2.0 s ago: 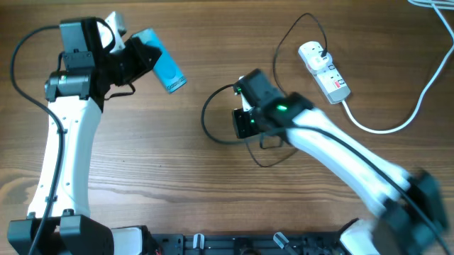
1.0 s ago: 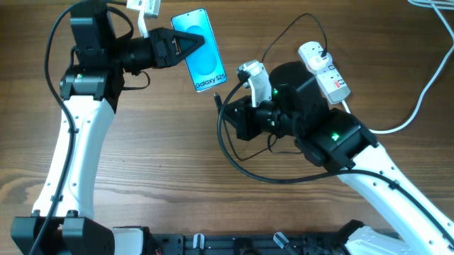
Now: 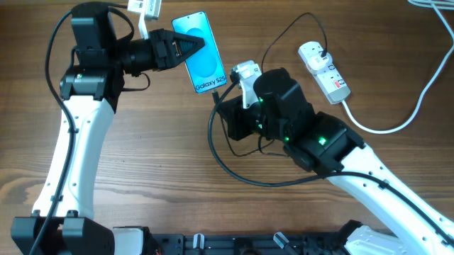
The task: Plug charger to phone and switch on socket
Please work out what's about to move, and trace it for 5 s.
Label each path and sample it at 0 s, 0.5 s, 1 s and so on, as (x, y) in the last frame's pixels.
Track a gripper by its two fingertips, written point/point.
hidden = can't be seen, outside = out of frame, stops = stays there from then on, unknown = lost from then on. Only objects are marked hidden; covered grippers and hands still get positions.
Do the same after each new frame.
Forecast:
blue-screen Galaxy phone: (199, 52) (199, 52) (199, 52) (199, 52) (198, 52) (197, 51) (195, 50) (191, 51) (202, 66) (216, 87) (220, 93)
black charger cable: (264, 86) (264, 86) (263, 86) (263, 86) (263, 86) (263, 86) (262, 85) (262, 85) (265, 90) (270, 98) (274, 100)
robot's left gripper: (202, 43)/(202, 43) (202, 43)/(202, 43) (202, 43)/(202, 43) (201, 43)/(201, 43) (200, 43)/(200, 42) (200, 42)/(200, 42) (197, 43)/(197, 43) (192, 42)/(192, 41) (203, 52)/(203, 52) (222, 83)/(222, 83) (229, 90)/(229, 90)
robot's right gripper: (218, 107)/(219, 107) (216, 106)/(217, 105) (216, 106)/(216, 106) (216, 107)/(216, 106) (215, 107)/(216, 106) (215, 106)/(216, 105) (212, 102)/(212, 102) (207, 98)/(209, 97) (201, 85)/(210, 81) (271, 71)/(307, 77) (286, 83)/(323, 92)

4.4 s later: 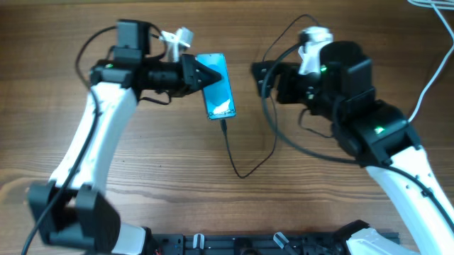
blue-screen Galaxy phone: (216, 86) (219, 92) (223, 98) (226, 101) (229, 101) stops
black charger cable: (270, 98) (273, 100) (277, 102) stops
robot's left gripper: (218, 78)/(218, 78) (229, 89)/(229, 89) (227, 94)/(227, 94) (222, 96)/(227, 94) (201, 98)/(214, 91) (148, 51)/(181, 45) (141, 50)/(176, 45) stops
robot's right gripper: (256, 68)/(291, 70) (287, 83)/(324, 92) (283, 84)/(319, 93) (283, 85)/(319, 94) (295, 88)/(334, 97) (332, 58)/(367, 74) (345, 46)/(379, 53) (339, 60)/(372, 63) (333, 63)/(364, 66) (332, 65)/(363, 68) (331, 68)/(361, 71)

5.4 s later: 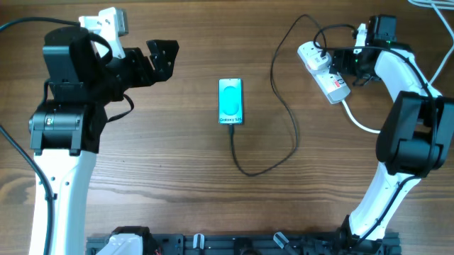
robot's right gripper: (333, 65)/(363, 69) (337, 57)/(367, 66) (334, 64)/(363, 73) (332, 64)/(361, 73) (332, 65)/(360, 75) (331, 67)/(358, 77) (362, 45)/(398, 58) (350, 80)/(392, 91) (342, 110)/(384, 121) (335, 100)/(379, 101) (327, 128)/(369, 120)

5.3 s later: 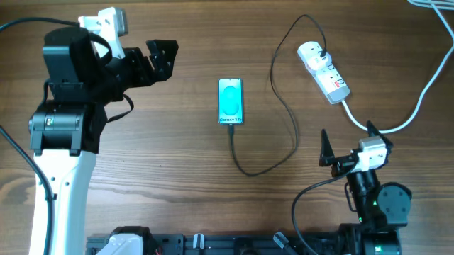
robot's left gripper: (141, 50)/(176, 45) (141, 50)/(176, 45) (141, 50)/(176, 45) (141, 50)/(176, 45) (141, 50)/(176, 45) (142, 59)/(176, 52) (134, 94)/(170, 83) (133, 116)/(168, 111) (127, 133)/(164, 133) (126, 129)/(164, 133) (119, 126)/(159, 130)

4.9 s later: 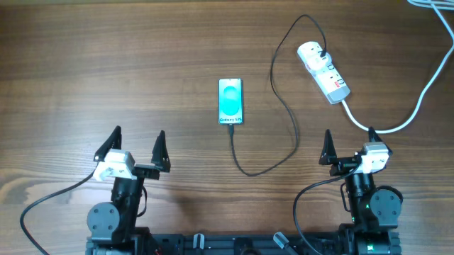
robot's left gripper: (120, 127)/(161, 131) (114, 124)/(156, 128) (106, 122)/(152, 128) (110, 123)/(155, 128) (124, 135)/(162, 136) (123, 136)/(160, 135) (123, 136)/(160, 135) (122, 135)/(160, 136) (122, 135)/(160, 136) (114, 136)/(153, 134) (113, 136)/(152, 134)

